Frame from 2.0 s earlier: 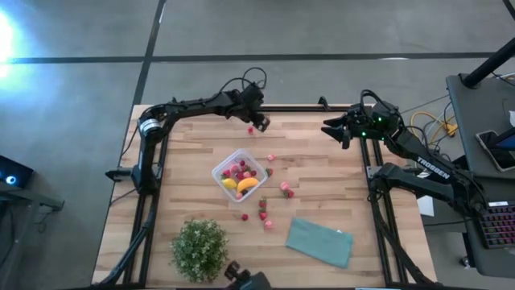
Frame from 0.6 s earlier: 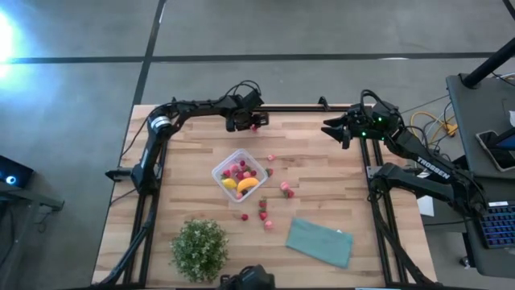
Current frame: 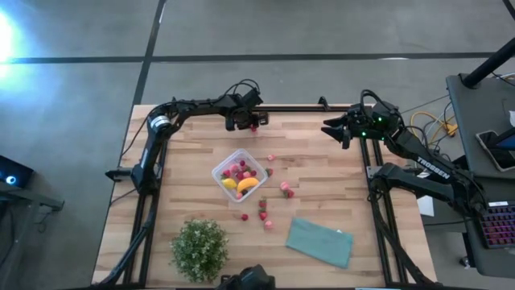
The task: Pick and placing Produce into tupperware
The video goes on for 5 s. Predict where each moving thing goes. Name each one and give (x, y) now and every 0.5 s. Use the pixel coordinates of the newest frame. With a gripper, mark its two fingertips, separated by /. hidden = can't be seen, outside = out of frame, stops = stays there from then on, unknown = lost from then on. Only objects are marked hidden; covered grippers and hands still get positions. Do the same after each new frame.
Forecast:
pink strawberry: (253, 128) hidden hidden hidden (241, 171) hidden (241, 169) stops
robot's left gripper: (254, 126)/(257, 125) (258, 115)/(261, 116) (244, 162)/(244, 166) (241, 165)/(242, 174) (241, 166)/(241, 178) (243, 191)/(238, 204) (253, 205)/(248, 218) (254, 218)/(250, 231) (254, 217)/(251, 230) (249, 208)/(246, 221) (253, 211)/(250, 225)

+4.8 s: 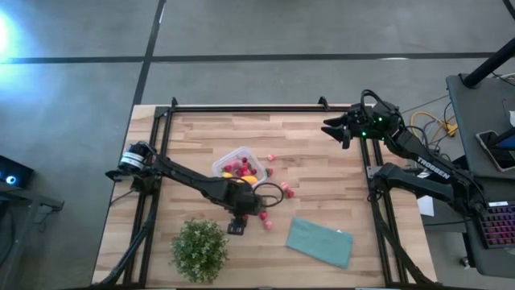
small round red fruit: (245, 217) hidden (176, 230) (162, 226) (157, 224) (157, 224) hidden hidden (157, 224) (157, 224) hidden
robot's left gripper: (251, 209)/(248, 222) (248, 214)/(245, 227) (236, 198)/(235, 211) (221, 176)/(230, 184) (171, 168)/(177, 180) (151, 192)/(148, 205) (168, 216)/(164, 227) (160, 223)/(158, 234) (156, 218)/(158, 228) (149, 223)/(149, 233) (161, 218)/(160, 228)

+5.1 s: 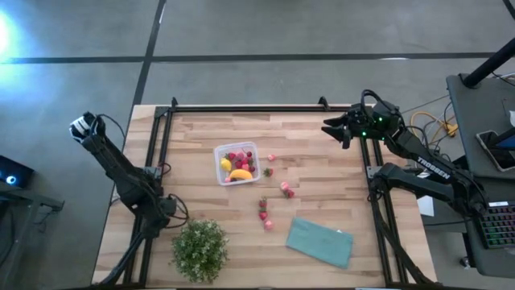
robot's left gripper: (161, 216)/(160, 226) (161, 217)/(160, 227) (166, 217)/(164, 226) (165, 220)/(164, 225) (166, 213)/(166, 218) (209, 172)/(211, 176) (236, 159)/(238, 164) (246, 176)/(245, 188) (265, 189)/(259, 199) (274, 193)/(265, 200) (268, 186)/(266, 197)

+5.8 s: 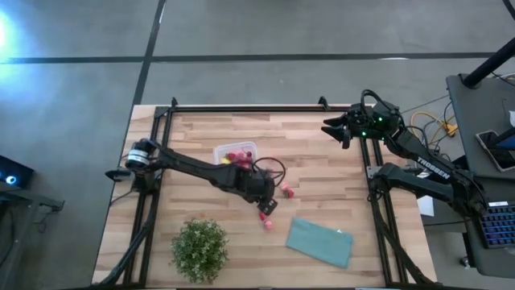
robot's left gripper: (263, 195)/(270, 201) (263, 198)/(272, 201) (264, 203)/(273, 204) (262, 202)/(271, 204) (268, 206)/(277, 208) (267, 206)/(275, 207) (275, 197)/(279, 199) (263, 177)/(267, 179) (281, 190)/(286, 198) stops

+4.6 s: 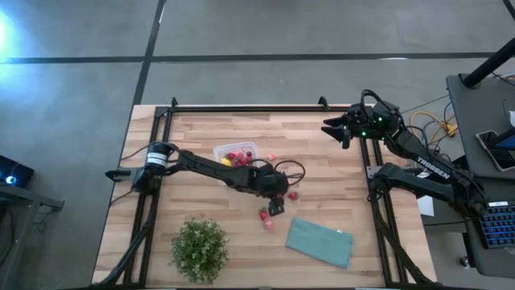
robot's left gripper: (281, 185)/(285, 197) (282, 187)/(285, 200) (281, 188)/(283, 197) (281, 189)/(283, 199) (281, 190)/(282, 199) (281, 194)/(282, 200) (281, 194)/(282, 200) (280, 187)/(281, 193) (261, 168)/(264, 174) (239, 166)/(243, 170) (237, 165)/(241, 169)

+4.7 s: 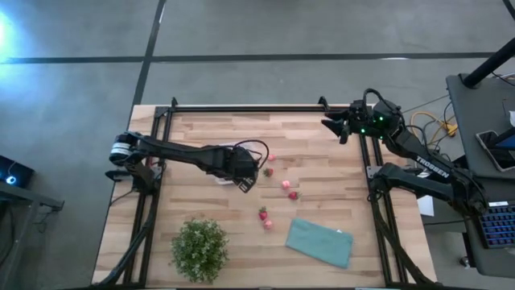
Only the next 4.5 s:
robot's left gripper: (237, 167)/(242, 171) (235, 163)/(240, 167) (226, 158)/(236, 164) (228, 159)/(239, 166) (228, 146)/(239, 152) (230, 152)/(239, 160) (227, 156)/(235, 165) (209, 147)/(217, 157) stops
robot's right gripper: (321, 121)/(324, 115) (315, 121)/(318, 119) (308, 135)/(312, 132) (303, 147)/(306, 137) (315, 174)/(313, 163) (312, 192)/(311, 180) (300, 199)/(300, 187) (288, 201)/(289, 189) stops

